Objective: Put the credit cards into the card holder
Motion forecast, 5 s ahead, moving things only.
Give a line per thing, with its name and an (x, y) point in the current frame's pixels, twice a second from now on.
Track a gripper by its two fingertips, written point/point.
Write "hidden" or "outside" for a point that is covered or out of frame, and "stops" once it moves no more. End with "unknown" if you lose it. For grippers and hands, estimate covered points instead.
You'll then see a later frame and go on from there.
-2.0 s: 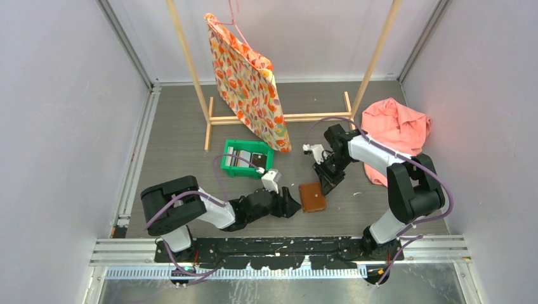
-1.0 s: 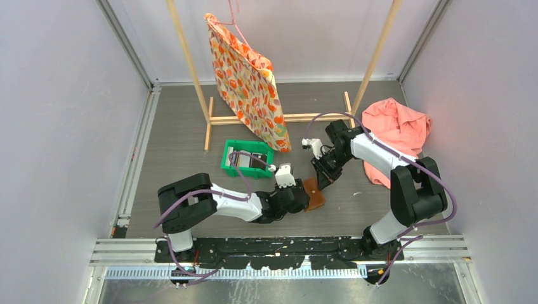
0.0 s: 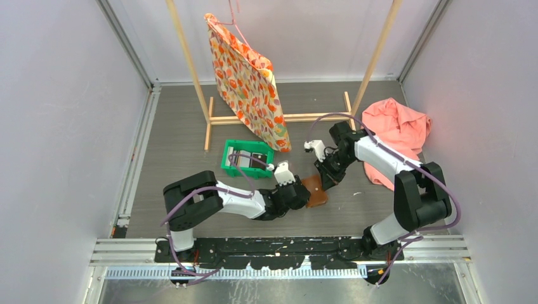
robot's left gripper: (302, 194)/(307, 193) (301, 195)/(306, 193) (299, 197)/(303, 196) (299, 198)/(303, 197) (299, 197)/(303, 197) (300, 198)/(303, 197) (299, 198)/(303, 197) (300, 198)/(303, 197) (298, 202)/(302, 201) (295, 202)/(300, 202) (291, 200)/(297, 202)
robot's right gripper: (324, 189)/(324, 188) (319, 194)/(320, 194) (315, 194)/(315, 194) (313, 196)/(314, 195) (313, 196)/(313, 195) (311, 198)/(312, 198) (310, 198)/(310, 198) (310, 197)/(311, 197) (312, 196)/(312, 196) (307, 186)/(308, 184) (323, 186)/(325, 183)

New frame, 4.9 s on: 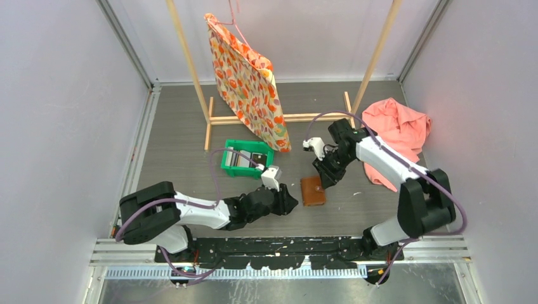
robot's left gripper: (291, 199)/(297, 201) (289, 198)/(295, 200) (293, 195)/(298, 198) (298, 193)/(303, 196) (300, 192)/(305, 195) (303, 192)/(309, 194) stops
robot's right gripper: (323, 187)/(325, 184) (321, 187)/(321, 185) (320, 188)/(319, 187) (319, 189)/(319, 188) (319, 191)/(318, 188) (318, 195)/(318, 193) (324, 185)/(323, 179) (322, 187)/(321, 181) (320, 188)/(319, 184) (323, 187)/(322, 184) (326, 187)/(324, 181)

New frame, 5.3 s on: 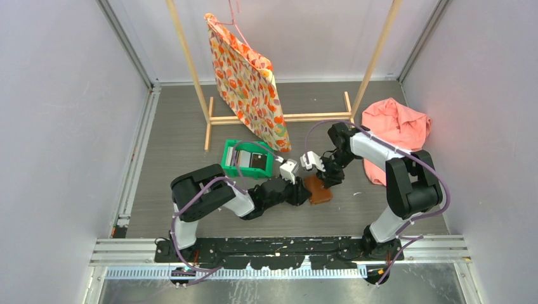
robot's left gripper: (306, 190)/(311, 192) (307, 190)/(312, 192) (307, 190)/(312, 192) (307, 189)/(313, 192) (308, 189)/(313, 191) (308, 189)/(313, 191) (307, 188)/(312, 190) (307, 189)/(312, 191) (298, 202)/(300, 202) (314, 201)/(316, 202) (281, 180)/(297, 192)
robot's right gripper: (325, 187)/(323, 182) (324, 188)/(322, 183) (323, 186)/(323, 185) (324, 187)/(323, 186) (322, 186)/(322, 185) (322, 187)/(321, 184) (319, 189)/(317, 182) (322, 174)/(324, 168) (333, 186)/(334, 185) (311, 173)/(313, 171) (323, 188)/(321, 167)

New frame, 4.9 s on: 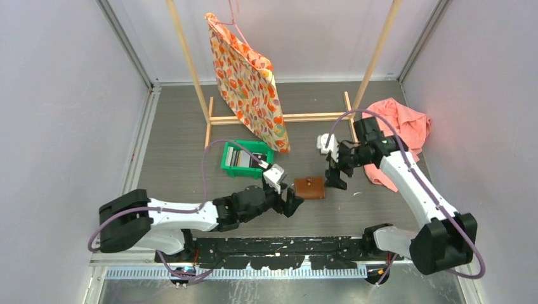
robot's left gripper: (287, 185)/(303, 197) (275, 189)/(286, 197) (278, 186)/(289, 194) (281, 187)/(291, 195) (281, 188)/(292, 196) (286, 186)/(296, 194) (295, 186)/(302, 192) stops
robot's right gripper: (324, 184)/(326, 161) (312, 188)/(308, 172) (310, 182)/(308, 175) (310, 183)/(308, 175) (309, 182)/(308, 176) (308, 177)/(308, 177) stops

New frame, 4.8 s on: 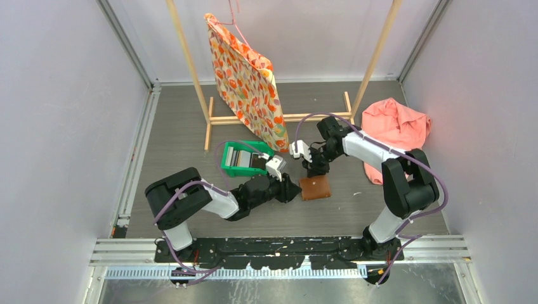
robot's left gripper: (297, 185)/(302, 188) (303, 185)/(307, 187) (308, 184)/(309, 184) stops
robot's right gripper: (308, 176)/(307, 173) (308, 175)/(308, 174) (310, 176)/(309, 175) (313, 178)/(313, 178) (315, 179)/(315, 179) (315, 181)/(315, 181) stops

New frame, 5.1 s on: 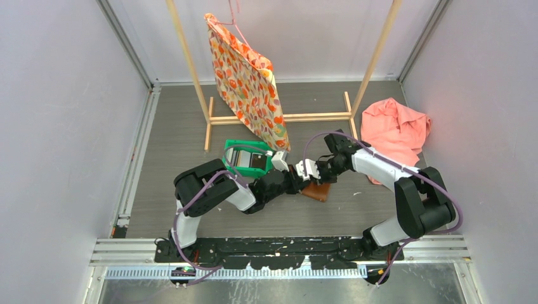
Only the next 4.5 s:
brown leather card holder: (315, 187) (315, 187) (315, 187) (315, 188) (315, 190) (316, 193) (316, 196) (303, 193) (279, 191) (278, 195)
robot's left gripper: (308, 180)/(308, 180) (308, 180)/(308, 180) (308, 180)/(308, 180) (307, 180)/(307, 180) (306, 180)/(306, 180) (304, 181)/(304, 181) (294, 181)/(294, 181) (281, 188)/(281, 188) (273, 196)/(273, 196) (271, 196)/(272, 196)
robot's right gripper: (315, 184)/(315, 184) (315, 184)/(315, 184) (316, 185)/(315, 185) (315, 187)/(315, 186) (314, 188)/(314, 188) (315, 194)/(315, 194) (314, 192)/(314, 192) (303, 190)/(303, 190) (277, 186)/(277, 186) (277, 193)/(277, 191)

